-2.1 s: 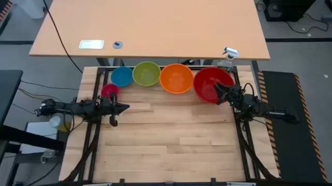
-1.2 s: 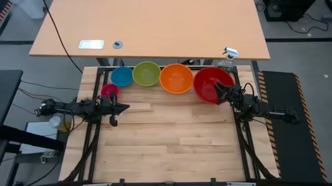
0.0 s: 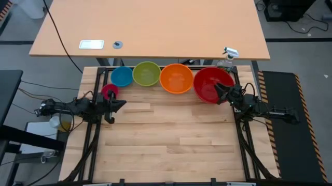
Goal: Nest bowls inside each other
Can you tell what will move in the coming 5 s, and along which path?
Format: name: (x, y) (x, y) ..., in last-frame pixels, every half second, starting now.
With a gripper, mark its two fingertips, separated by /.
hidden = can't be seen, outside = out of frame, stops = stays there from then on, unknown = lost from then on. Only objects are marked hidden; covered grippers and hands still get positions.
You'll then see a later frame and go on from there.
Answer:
orange bowl: (176, 79) (176, 79) (176, 79) (176, 79) (176, 79) (176, 79) (176, 79) (177, 77) (177, 75) (183, 73) (200, 71)
robot's left gripper: (126, 102)/(126, 102) (125, 100)/(125, 100) (128, 88)/(128, 88) (146, 83)/(146, 83) (162, 82)/(164, 89) (169, 85)/(169, 92) (170, 86)/(169, 93) (173, 87)/(172, 93) (172, 90)/(172, 91) (175, 84)/(175, 84) (191, 80)/(190, 80)
robot's right gripper: (215, 85)/(217, 83) (218, 83)/(219, 81) (212, 85)/(214, 82) (208, 84)/(211, 81) (207, 87)/(210, 83) (209, 88)/(212, 84) (207, 93)/(209, 88) (206, 93)/(209, 89) (207, 93)/(209, 89) (206, 93)/(209, 89) (209, 90)/(211, 85)

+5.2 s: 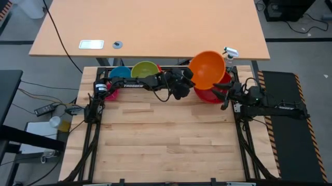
orange bowl: (206, 70) (212, 75) (214, 78) (215, 80) (215, 85) (214, 86) stops
robot's left gripper: (195, 84)/(195, 85) (200, 89)/(200, 90) (200, 89)/(200, 90) (201, 93)/(200, 94) (203, 92)/(201, 95) (206, 86)/(202, 92) (175, 80)/(175, 87) (169, 80)/(169, 86) (157, 84)/(158, 90) (141, 83)/(141, 89) (139, 81)/(139, 87)
robot's right gripper: (212, 90)/(213, 85) (213, 88)/(214, 83) (216, 88)/(217, 83) (228, 81)/(229, 76) (226, 83)/(227, 77) (225, 82)/(227, 77) (222, 82)/(225, 77) (219, 82)/(222, 77) (219, 82)/(222, 77) (218, 82)/(221, 77) (213, 83)/(216, 78)

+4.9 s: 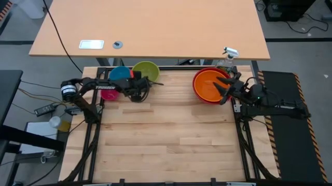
green bowl: (145, 73) (145, 72) (150, 69) (178, 67) (203, 69) (214, 76) (215, 80) (213, 84) (213, 87) stops
blue bowl: (120, 76) (119, 76) (113, 76) stops
robot's left gripper: (139, 81)/(139, 87) (139, 83)/(139, 85) (146, 82)/(146, 82) (172, 80)/(172, 80) (194, 83)/(194, 83) (205, 88)/(205, 88) (202, 91)/(201, 91) (205, 88)/(202, 92) (199, 83)/(197, 90) (179, 89)/(179, 93) (166, 87)/(166, 90)
robot's right gripper: (214, 83)/(216, 78) (212, 83)/(215, 78) (212, 83)/(215, 78) (210, 80)/(213, 75) (222, 75)/(225, 70) (229, 78)/(232, 72) (228, 78)/(231, 73) (227, 79)/(230, 73) (226, 79)/(229, 73) (212, 76)/(216, 72) (209, 77)/(213, 72)

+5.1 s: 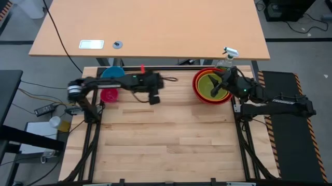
blue bowl: (113, 76) (113, 76) (113, 76) (118, 74) (126, 71) (145, 70) (187, 73) (211, 76) (213, 79) (213, 84) (213, 88)
robot's left gripper: (157, 85)/(158, 89) (130, 78)/(134, 82) (123, 77)/(128, 82) (120, 79)/(124, 83) (122, 81)/(122, 82) (146, 81)/(146, 81) (184, 79)/(184, 79) (206, 85)/(206, 85) (206, 93)/(206, 93) (208, 88)/(206, 92) (211, 90)/(208, 95)
robot's right gripper: (209, 76)/(213, 72) (205, 78)/(209, 74) (202, 79)/(205, 74) (201, 79)/(205, 75) (201, 79)/(205, 74) (202, 78)/(205, 73) (214, 74)/(218, 69) (218, 80)/(220, 74) stops

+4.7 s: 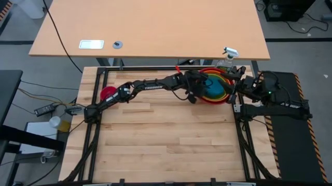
small pink bowl: (109, 95) (109, 95) (109, 95) (109, 95) (109, 95) (109, 95) (110, 95) (147, 84) (190, 80) (208, 82) (210, 82)
robot's left gripper: (210, 88)/(208, 92) (210, 87)/(208, 93) (174, 85)/(174, 89) (137, 90)/(139, 93) (114, 95)/(120, 100) (110, 99)/(115, 103) (113, 100)/(113, 101) (147, 88)/(147, 89) (191, 86)/(190, 86) (204, 89)/(204, 89) (206, 87)/(205, 88)

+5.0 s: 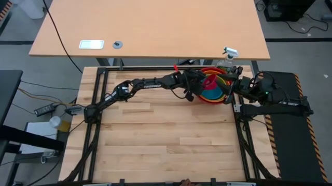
small pink bowl: (210, 82) (210, 90) stops
robot's left gripper: (206, 87)/(205, 88) (207, 88)/(205, 93) (208, 84)/(206, 91) (194, 79)/(193, 84) (178, 88)/(178, 90) (154, 92)/(155, 94) (139, 95)/(140, 98) (134, 100)/(134, 100) (130, 105)/(130, 105) stops
robot's right gripper: (216, 81)/(218, 75) (216, 81)/(218, 75) (216, 81)/(218, 75) (221, 82)/(224, 76) (225, 84)/(228, 79) (219, 90)/(221, 84) (212, 93)/(214, 88) stops

